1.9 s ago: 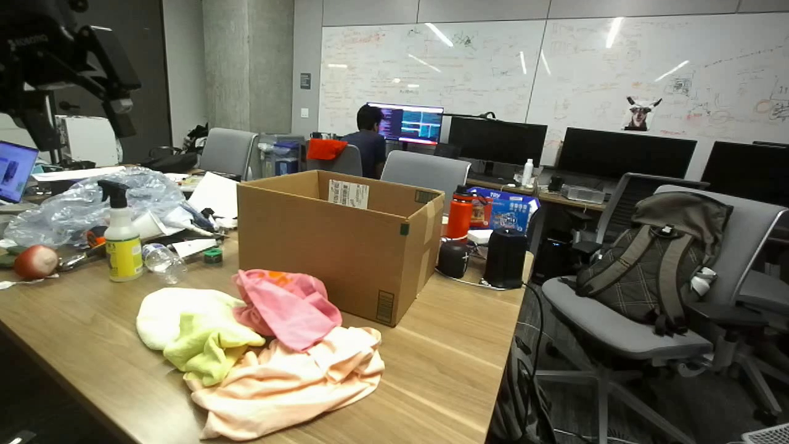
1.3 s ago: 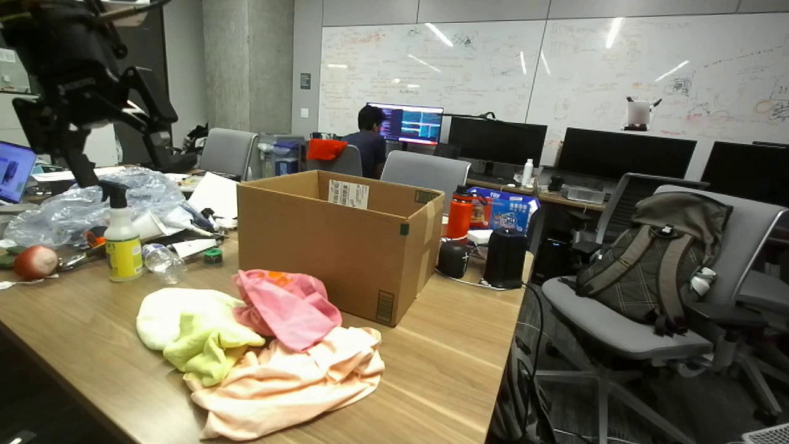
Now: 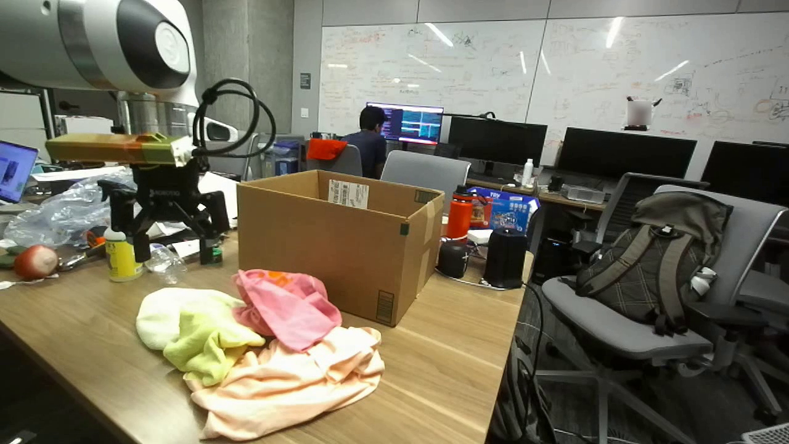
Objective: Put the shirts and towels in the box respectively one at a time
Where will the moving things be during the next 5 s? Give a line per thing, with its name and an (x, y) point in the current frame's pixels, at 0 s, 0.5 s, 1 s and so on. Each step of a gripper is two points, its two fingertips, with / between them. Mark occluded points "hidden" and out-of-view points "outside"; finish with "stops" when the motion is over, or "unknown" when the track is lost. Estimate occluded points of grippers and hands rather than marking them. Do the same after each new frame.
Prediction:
pink towel: (287, 307) (287, 307) (287, 307) (287, 307) (287, 307) (286, 309) (285, 312) (286, 309) (287, 302) (288, 295) (291, 249)
gripper: (206, 261)/(147, 260) (205, 265)/(149, 256) (241, 254)/(189, 257) (286, 269)/(242, 275) (316, 280)/(276, 285) (279, 289)/(239, 286) (274, 311)/(235, 306) (273, 316)/(242, 311) (266, 308)/(258, 307) (278, 282)/(275, 282) (285, 232)/(283, 232)

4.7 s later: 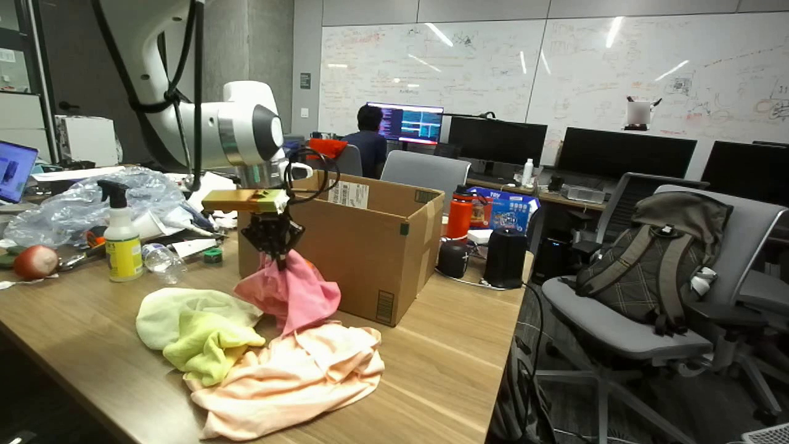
pink towel: (288, 292) (292, 228) (298, 182) (311, 164) (323, 147) (329, 152) hidden hidden hidden hidden hidden
gripper: (281, 269)/(279, 269) (288, 207)/(285, 208) (284, 120)/(282, 121) (311, 85)/(309, 87) (321, 104)/(319, 105) (326, 115)/(321, 119) (335, 114)/(312, 130) (321, 122)/(287, 142) (288, 147)/(247, 162) (273, 196)/(232, 200) (281, 261)/(243, 255)

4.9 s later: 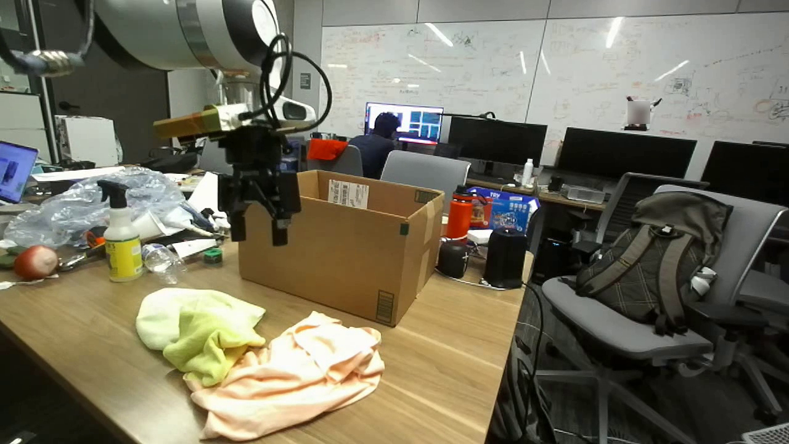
peach shirt: (288, 377) (288, 377) (288, 377) (288, 377) (288, 377) (288, 377) (288, 378) (288, 379) (289, 378) (293, 367) (313, 331)
gripper: (280, 244)/(241, 241) (277, 283)/(239, 273) (277, 303)/(239, 290) (302, 327)/(263, 313) (323, 330)/(286, 316) (320, 354)/(285, 335) (312, 382)/(278, 360) (305, 400)/(271, 377) (300, 394)/(281, 381) (300, 368)/(296, 365) (319, 306)/(314, 305)

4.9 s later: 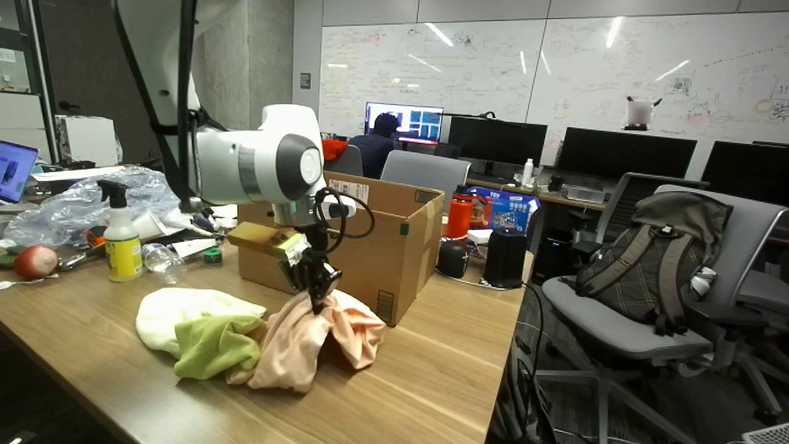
peach shirt: (308, 340) (324, 264) (322, 192) (323, 153) (326, 133) (332, 130) (344, 146) (359, 183) (367, 215) hidden hidden
gripper: (316, 315)/(312, 314) (331, 241)/(326, 242) (324, 158)/(319, 160) (323, 110)/(319, 113) (329, 89)/(324, 93) (335, 103)/(331, 106) (350, 120)/(346, 123) (360, 129)/(351, 136) (367, 123)/(342, 143) (346, 145)/(314, 164) (308, 163)/(268, 179)

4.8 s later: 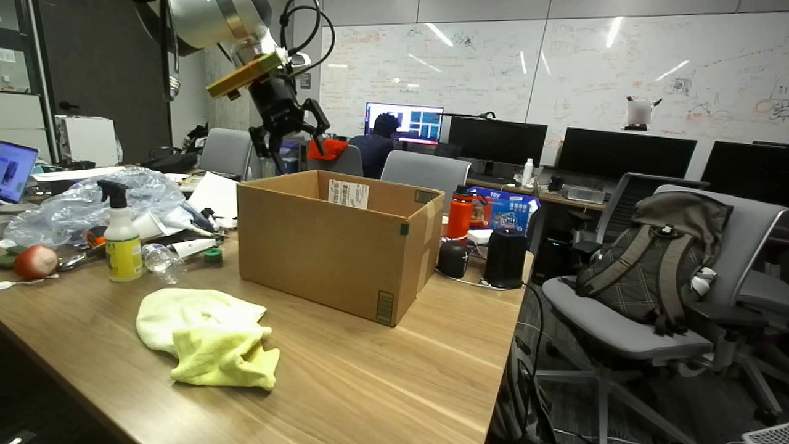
gripper: (324, 156)/(287, 173) (280, 178)/(236, 190) (240, 226)/(193, 231) (220, 276)/(169, 279) (207, 298)/(159, 293) (211, 324)/(164, 315) (228, 339)/(183, 329) (239, 337)/(195, 328) (246, 347)/(200, 341) (251, 363)/(204, 357) (255, 366)/(210, 360)

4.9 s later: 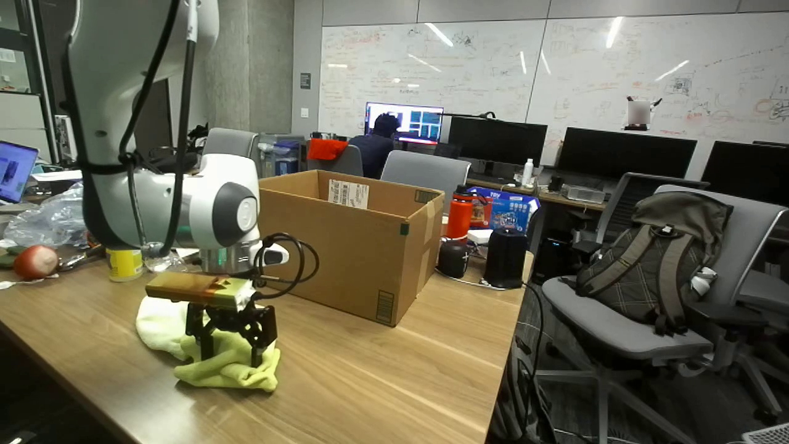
yellow-green towel: (228, 361) (242, 353) (256, 345) (279, 306) (300, 258) (320, 210) (330, 173) (336, 141) (338, 146) (340, 158) hidden
gripper: (254, 365)/(208, 359) (252, 370)/(224, 366) (261, 355)/(255, 355) (292, 287)/(286, 288) (306, 210)/(301, 212) (320, 169)/(315, 172) (336, 113)/(332, 117) (337, 82)/(334, 86) (335, 109)/(332, 112) (339, 123)/(336, 126) (349, 118)/(331, 135)

